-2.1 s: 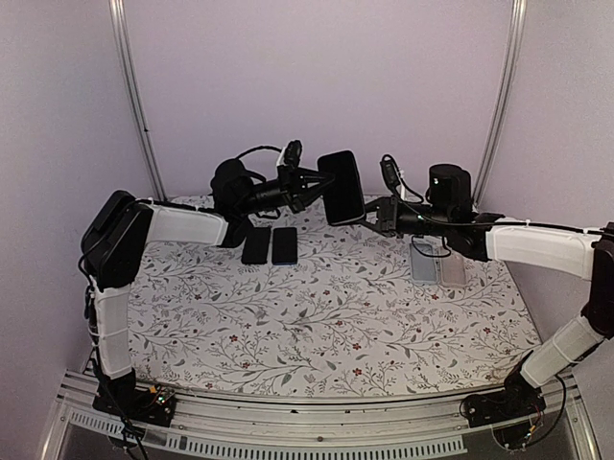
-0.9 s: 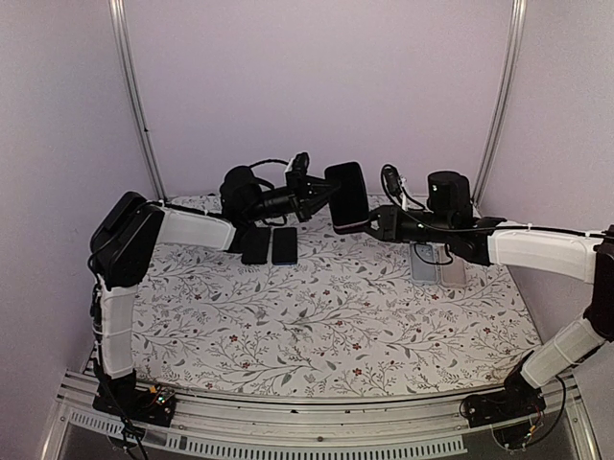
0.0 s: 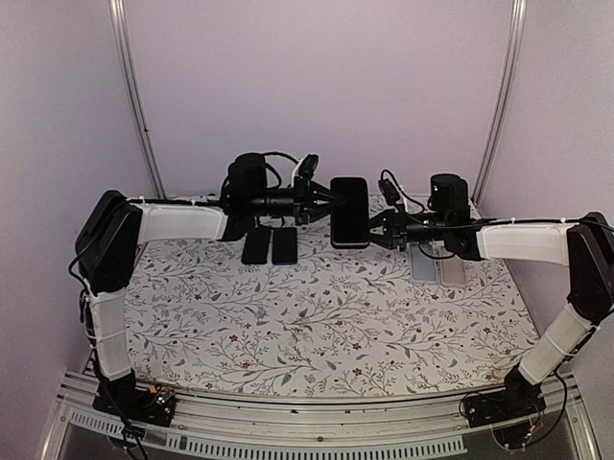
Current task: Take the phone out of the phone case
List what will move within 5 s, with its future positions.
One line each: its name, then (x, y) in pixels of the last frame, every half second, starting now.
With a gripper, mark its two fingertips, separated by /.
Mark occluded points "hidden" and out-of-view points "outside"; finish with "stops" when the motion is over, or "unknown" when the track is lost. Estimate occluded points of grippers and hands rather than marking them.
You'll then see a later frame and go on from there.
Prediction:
black smartphone: (349, 211) (349, 199) (355, 192) (350, 191) (348, 189) (348, 186) stops
black phone case: (349, 213) (349, 201) (355, 193) (350, 193) (348, 191) (348, 188) stops
robot's left gripper: (345, 206)/(346, 203) (334, 217)/(337, 202) (328, 226)/(331, 211) (337, 227)/(338, 211) (338, 226)/(339, 209) (337, 222)/(336, 203) (336, 220)/(334, 201) (335, 220)/(333, 200) (334, 216)/(330, 197) (332, 215)/(328, 199) (332, 221)/(331, 209)
robot's right gripper: (356, 230)/(357, 231) (357, 217)/(358, 218) (360, 208)/(361, 209) (354, 209)/(354, 210) (351, 208)/(351, 209) (349, 205)/(350, 206) (348, 205)/(348, 206) (347, 205)/(348, 206) (346, 204)/(347, 205) (344, 205)/(344, 206) (343, 209)/(344, 210)

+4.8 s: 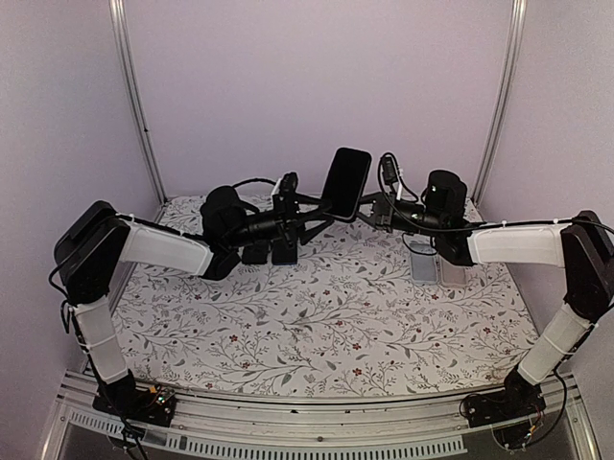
black smartphone: (345, 183) (345, 184) (344, 182) (342, 183) (342, 186) (343, 190) (344, 192) (329, 189) (264, 194) (243, 218) (229, 235)
black phone case: (345, 185) (345, 186) (344, 184) (342, 185) (342, 189) (344, 193) (359, 195) (376, 199) (377, 205) (378, 210) (378, 214)
robot's left gripper: (332, 217)/(330, 204) (332, 220)/(332, 211) (332, 214)/(331, 207) (331, 208)/(330, 202) (332, 210)/(332, 208) (333, 212)/(333, 211) (336, 216)/(336, 215) (326, 211)/(326, 209) (259, 212)/(260, 211) (226, 229)/(227, 228) (225, 247)/(225, 246)
robot's right gripper: (344, 206)/(344, 207) (342, 209)/(343, 210) (342, 205)/(342, 206) (339, 206)/(340, 207) (339, 210)/(340, 211) (343, 212)/(344, 212) (356, 214)/(358, 215) (376, 215)/(378, 216) (379, 222)/(382, 223) (380, 227)/(382, 228) (381, 231)/(383, 232)

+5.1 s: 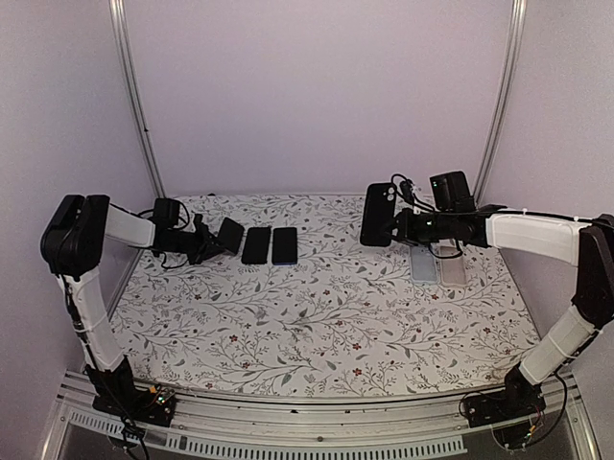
black phone case: (378, 215) (379, 215) (379, 215) (379, 219) (379, 226) (381, 243) (385, 256) (385, 263) stops
robot's left gripper: (225, 248)/(226, 247) (224, 253)/(228, 249) (221, 263)/(226, 256) (216, 263)/(222, 254) (212, 258)/(218, 250) (208, 245)/(214, 238) (205, 237)/(211, 229) (205, 236)/(211, 228) (206, 235)/(212, 227) (208, 227)/(224, 213) (203, 206)/(228, 196)
robot's right gripper: (381, 231)/(384, 232) (382, 232)/(384, 232) (382, 232)/(384, 233) (381, 234)/(384, 235) (383, 243)/(385, 243) (385, 258)/(387, 258) (390, 265)/(395, 267) (392, 266)/(403, 269) (391, 262)/(404, 265) (390, 240)/(416, 246) (408, 218)/(438, 225)

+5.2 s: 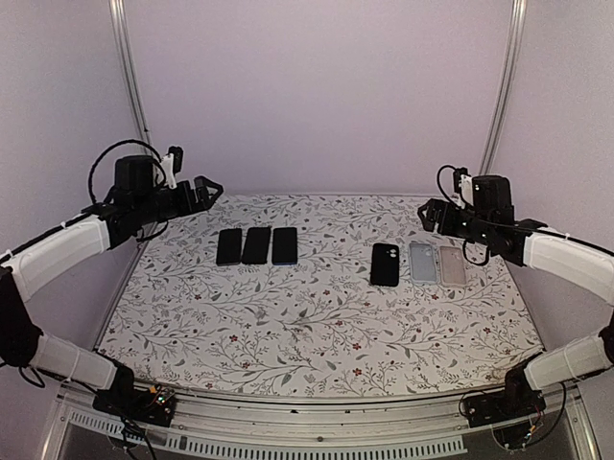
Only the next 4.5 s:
robot's left gripper: (196, 198)/(222, 190) (170, 195)/(201, 190) (167, 214)/(201, 219) (153, 224)/(187, 225) (138, 234)/(173, 233) stops
robot's right gripper: (420, 210)/(451, 217) (444, 205)/(478, 212) (477, 231)/(510, 239) (472, 236)/(505, 240) stops

